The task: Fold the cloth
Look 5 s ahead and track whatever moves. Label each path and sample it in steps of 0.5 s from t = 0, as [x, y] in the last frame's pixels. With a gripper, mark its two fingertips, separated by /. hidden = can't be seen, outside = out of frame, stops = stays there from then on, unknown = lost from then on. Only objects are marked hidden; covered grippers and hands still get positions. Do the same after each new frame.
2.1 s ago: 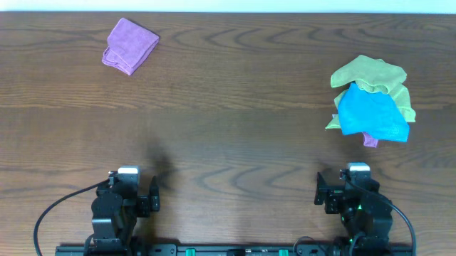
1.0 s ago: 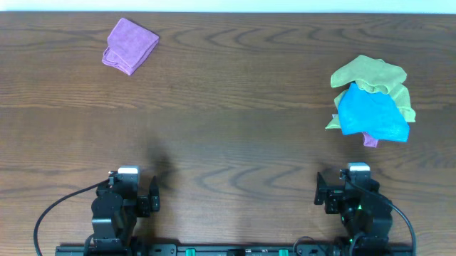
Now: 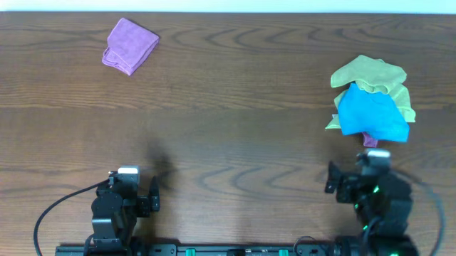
blue cloth: [371, 114] [371, 114] [371, 114] [369, 114] [359, 114] [349, 113] [303, 128] [233, 152] [214, 142] [219, 116] [219, 116]
robot's right gripper: [332, 161]/[371, 165] [371, 110]/[415, 124] [380, 91]/[416, 111] [367, 98]/[397, 114] [372, 109]/[372, 110] [368, 89]/[368, 89] [297, 101]/[297, 101] [221, 137]/[221, 137] [225, 120]/[225, 120] [242, 62]/[264, 59] [236, 97]/[257, 98]

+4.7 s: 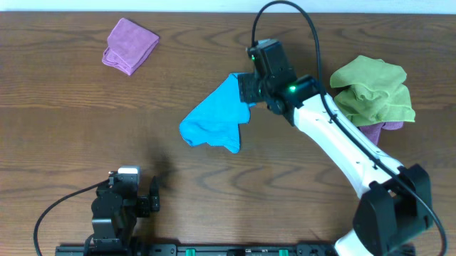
blue cloth: [219, 116] [219, 116] [219, 116] [219, 116] [218, 115] [214, 112] [208, 110] stops
robot's right gripper: [241, 82]/[264, 79] [238, 101]/[258, 104] [240, 110]/[252, 113] [239, 110]/[249, 114] [243, 113]/[243, 113] [226, 89]/[226, 89] [196, 71]/[196, 71] [161, 83]/[177, 82] [197, 78]/[215, 79] [246, 121]/[264, 124] [236, 138]/[253, 129]

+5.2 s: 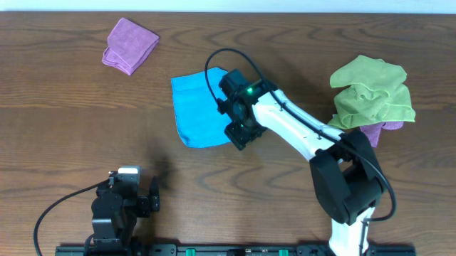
blue cloth: [209, 107] [209, 107] [209, 107] [217, 117] [224, 127] stops
robot's left gripper: [119, 177]/[153, 178] [119, 177]/[153, 178] [119, 177]/[153, 178] [119, 177]/[153, 178] [119, 177]/[153, 178] [119, 177]/[153, 178] [119, 177]/[153, 178] [131, 168]/[164, 170] [143, 166]/[164, 158] [147, 169]/[160, 155] [147, 169]/[160, 155]
robot's right gripper: [236, 144]/[251, 132] [238, 147]/[251, 136] [233, 142]/[241, 135] [246, 119]/[246, 119] [206, 160]/[217, 143] [222, 136]/[246, 132] [235, 142]/[258, 137] [236, 161]/[257, 166] [236, 157]/[248, 169] [235, 157]/[244, 169] [234, 156]/[241, 167]

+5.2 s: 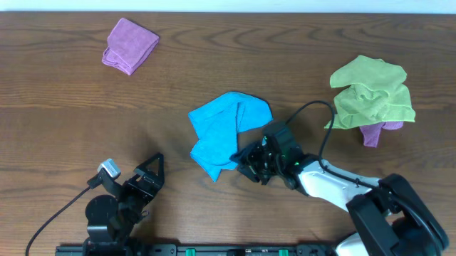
blue cloth: [226, 129] [226, 128] [234, 127] [249, 129] [264, 131] [263, 131] [263, 131] [262, 131] [262, 131] [262, 128] [258, 124]
robot's left gripper: [147, 169]/[160, 155] [150, 169]/[163, 156] [161, 172]/[173, 161] [173, 167]/[182, 156] [188, 168]/[199, 156] [210, 162]/[228, 146] [227, 163]/[245, 147] [240, 175]/[257, 157] [250, 178]/[267, 158] [259, 173]/[259, 173] [223, 139]/[223, 139]
robot's right gripper: [231, 159]/[237, 168] [229, 155]/[229, 155] [261, 146]/[261, 146] [295, 124]/[295, 124] [319, 122]/[319, 122] [316, 125]/[316, 125] [313, 125]/[313, 125] [312, 126]/[312, 126] [312, 125]/[312, 125] [311, 126]/[311, 126] [306, 145]/[306, 145]

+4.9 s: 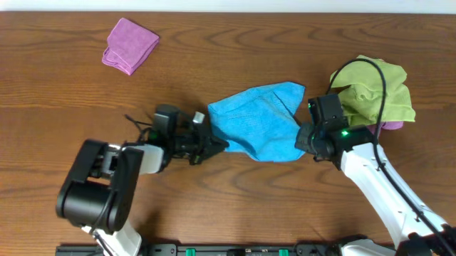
blue cloth: [259, 122] [252, 134] [244, 148] [238, 135] [238, 129] [239, 128] [238, 125] [238, 123] stops
robot's left gripper: [228, 146]/[228, 145] [210, 179]/[210, 179] [195, 183]/[195, 183] [185, 157]/[186, 157] [184, 146]/[184, 146] [195, 127]/[195, 127] [194, 127]/[195, 127] [190, 112]/[190, 112] [193, 112]/[193, 112] [178, 108]/[189, 102] [202, 94]/[203, 94]
robot's right gripper: [308, 140]/[308, 140] [304, 164]/[304, 164] [299, 182]/[299, 182] [287, 150]/[287, 150] [286, 138]/[286, 138] [284, 131]/[284, 131] [288, 123]/[288, 123] [285, 121]/[285, 121] [288, 110]/[288, 110] [286, 110]/[309, 113] [290, 112]/[318, 122]

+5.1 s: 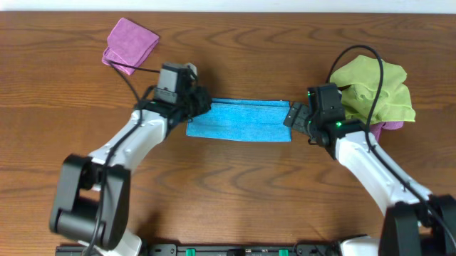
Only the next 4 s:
blue cloth: [239, 120] [239, 120] [238, 120] [237, 119] [227, 113] [212, 117] [206, 119] stops
robot's left gripper: [210, 100]/[210, 100] [211, 116]/[211, 116] [211, 116]/[211, 116] [211, 116]/[211, 116] [211, 119]/[212, 119] [201, 115]/[201, 115] [169, 96]/[169, 96] [161, 101]/[162, 100] [143, 104]/[154, 97]
robot's right gripper: [291, 113]/[319, 125] [280, 119]/[304, 132] [274, 115]/[285, 120] [273, 109]/[273, 109] [250, 99]/[250, 99] [211, 107]/[211, 107] [201, 118]/[201, 118] [188, 115]/[197, 113] [177, 112]/[202, 105]

